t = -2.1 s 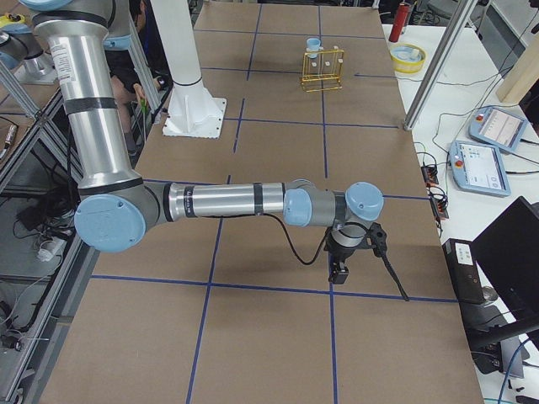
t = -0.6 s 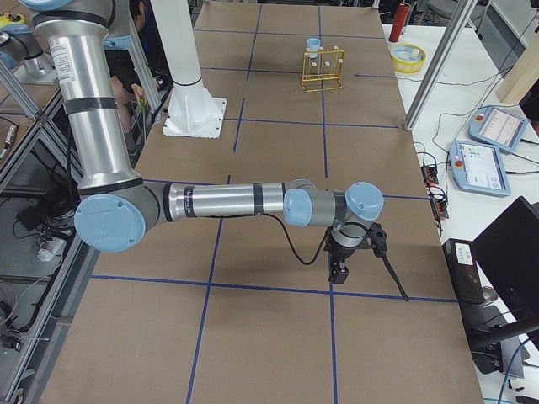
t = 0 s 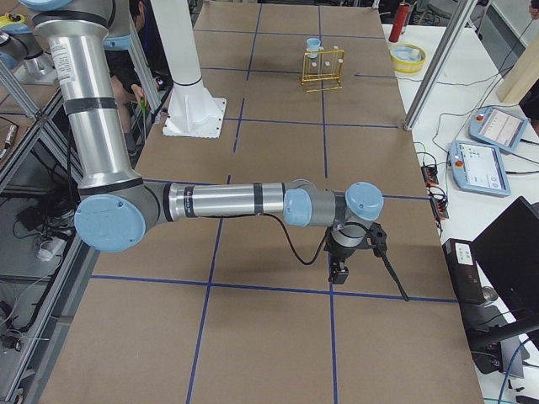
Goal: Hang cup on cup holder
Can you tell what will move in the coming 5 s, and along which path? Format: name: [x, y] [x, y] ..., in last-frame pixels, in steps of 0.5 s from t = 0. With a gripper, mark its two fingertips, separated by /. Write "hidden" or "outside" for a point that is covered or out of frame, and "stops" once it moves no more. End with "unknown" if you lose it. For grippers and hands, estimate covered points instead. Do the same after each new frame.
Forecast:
robot's left gripper: outside outside [317, 2]/[317, 7] [322, 2]/[322, 9] [319, 11]/[320, 18] [312, 19]/[313, 26] [307, 26]/[309, 32] [309, 32]/[311, 39] [308, 35]/[310, 44] [306, 39]/[309, 48] [307, 44]/[310, 52]

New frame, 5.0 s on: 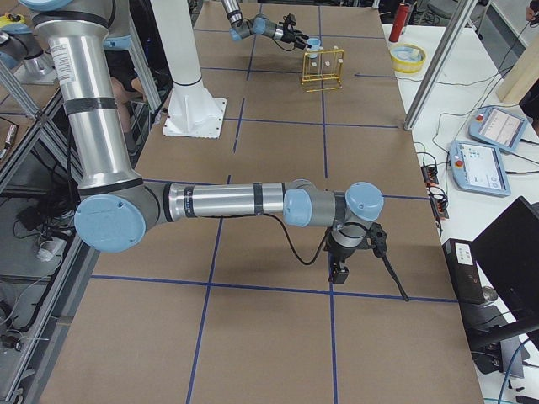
light blue cup: [313, 47] [313, 46] [313, 44] [314, 44] [315, 44] [316, 44] [313, 32] [310, 19] [310, 11] [310, 6] [307, 7]
robot's left gripper: [307, 44]/[310, 52] [309, 46]/[312, 55] [313, 46]/[316, 55] [314, 48]/[318, 56] [315, 50]/[318, 57] [316, 49]/[318, 55] [316, 35]/[315, 44] [314, 21]/[311, 32] [317, 8]/[314, 22] outside/[316, 6] outside/[311, 7]

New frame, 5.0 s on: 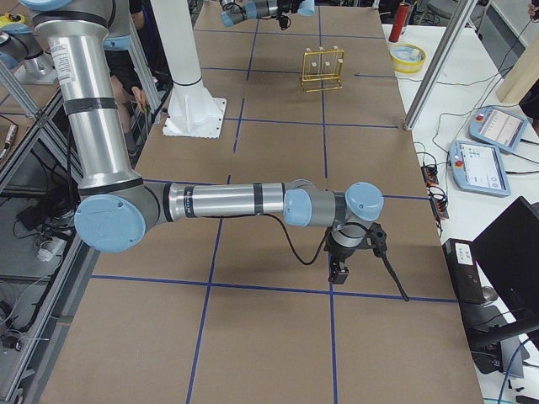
light blue cup: [307, 7] [302, 15] [297, 24] [298, 29] [300, 33] [301, 35] [303, 36] [305, 37] [307, 39] [307, 43] [307, 49]
robot's left gripper: outside/[311, 7] [304, 13]/[302, 17] [303, 21]/[302, 25] [304, 26]/[303, 29] [305, 31]/[304, 34] [307, 30]/[306, 33] [309, 32]/[307, 35] [310, 34]/[309, 37] [312, 35]/[311, 38] [313, 40]/[311, 42] [314, 43]/[312, 45]

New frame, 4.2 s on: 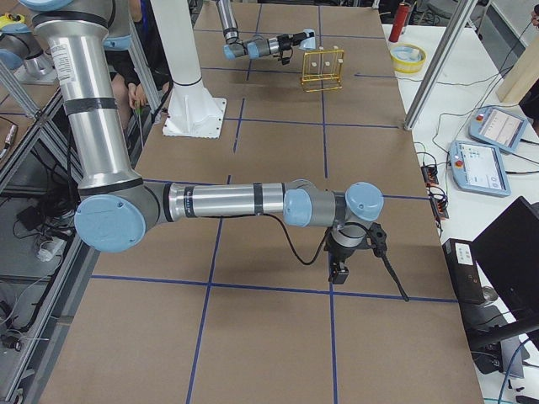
light blue cup: [307, 40] [307, 45] [307, 51] [307, 56] stops
robot's left gripper: [313, 37]/[311, 40] [313, 41]/[312, 43] [314, 44]/[312, 45] [313, 43]/[310, 46] [315, 38]/[313, 41] [312, 21]/[310, 28] [309, 9]/[308, 23] [308, 15]/[306, 34] [306, 21]/[304, 38] [303, 31]/[299, 43] [304, 35]/[298, 43]

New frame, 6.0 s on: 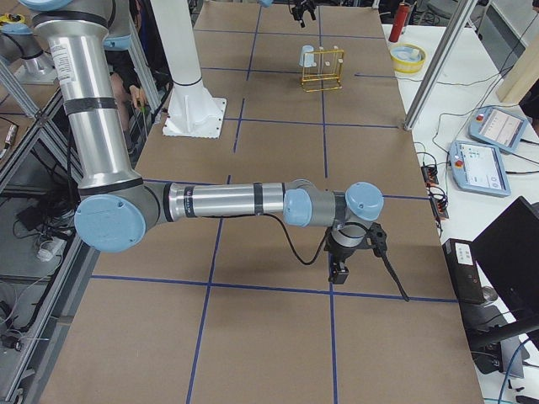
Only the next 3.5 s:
robot's left gripper: [312, 24]/[302, 31] [322, 11]/[311, 18] [318, 1]/[311, 8] [307, 0]/[304, 6] outside/[304, 4] outside stops

